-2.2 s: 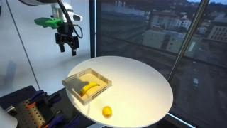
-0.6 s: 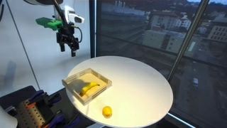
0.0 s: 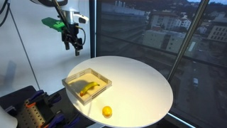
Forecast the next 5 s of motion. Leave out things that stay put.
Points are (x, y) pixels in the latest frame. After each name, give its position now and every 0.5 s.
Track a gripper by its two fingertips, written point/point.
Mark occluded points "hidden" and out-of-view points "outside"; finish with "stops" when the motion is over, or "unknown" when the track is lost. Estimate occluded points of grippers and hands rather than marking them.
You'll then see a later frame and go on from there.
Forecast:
gripper: (76, 56)/(68, 51) (83, 55)/(75, 49) (87, 58)/(79, 53) (91, 61)/(83, 56) (93, 65)/(85, 60) (93, 69)/(85, 64) (93, 72)/(85, 67) (94, 74)/(86, 69) (94, 74)/(86, 69) (94, 74)/(85, 70) (93, 76)/(85, 71)

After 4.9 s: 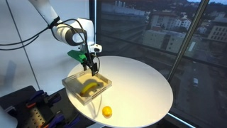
gripper: (93, 76)/(85, 71) (93, 79)/(86, 74) (94, 81)/(87, 76) (94, 81)/(88, 76) (94, 81)/(87, 76) (93, 83)/(87, 78) (92, 85)/(87, 79) (92, 86)/(87, 80) (93, 86)/(88, 81) (93, 87)/(88, 81) (92, 88)/(87, 83)

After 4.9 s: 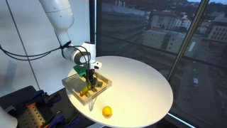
yellow banana: (88, 87) (88, 87) (88, 88) (88, 88) (88, 87) (89, 85) (90, 83) (91, 80) (92, 78) (94, 76) (95, 76)
gripper: (92, 88)/(87, 82) (92, 89)/(87, 83) (90, 89)/(88, 86) (90, 89)/(88, 86) (90, 88)/(88, 85) (91, 86)/(89, 84) (92, 84)/(90, 81) (92, 81)/(90, 79) (94, 80)/(92, 77) (96, 77)/(94, 75) (97, 78)/(94, 75)

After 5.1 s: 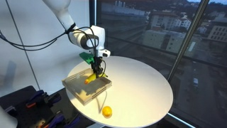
yellow banana: (95, 76) (98, 78) (101, 80) (103, 81) (107, 82) (110, 84) (114, 86) (116, 88) (116, 91) (116, 93) (117, 94)
gripper: (97, 78)/(95, 76) (100, 80)/(98, 77) (103, 81)/(100, 78) (105, 83)/(103, 80) (109, 84)/(106, 81) (112, 85)/(110, 82) (115, 87)/(113, 84) (118, 90)/(116, 87) (118, 92)/(116, 89) (118, 94)/(116, 90) (118, 96)/(117, 92)

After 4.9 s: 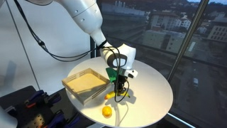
gripper: (118, 96)/(117, 92) (119, 97)/(117, 93) (118, 97)/(117, 93) (118, 98)/(117, 92) (118, 98)/(117, 90) (119, 98)/(117, 89) (120, 96)/(118, 87) (119, 94)/(117, 86) (115, 95)/(114, 86) (112, 97)/(111, 88) (110, 99)/(109, 89)

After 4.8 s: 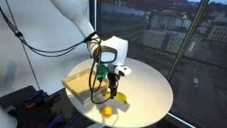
gripper: (111, 98)/(110, 89) (109, 100)/(107, 90) (107, 101)/(106, 91) (107, 101)/(106, 91) (107, 101)/(106, 91) (107, 102)/(105, 91) (107, 103)/(106, 92) (108, 106)/(107, 94) (109, 107)/(109, 96) (109, 109)/(109, 97) (108, 111)/(108, 99)

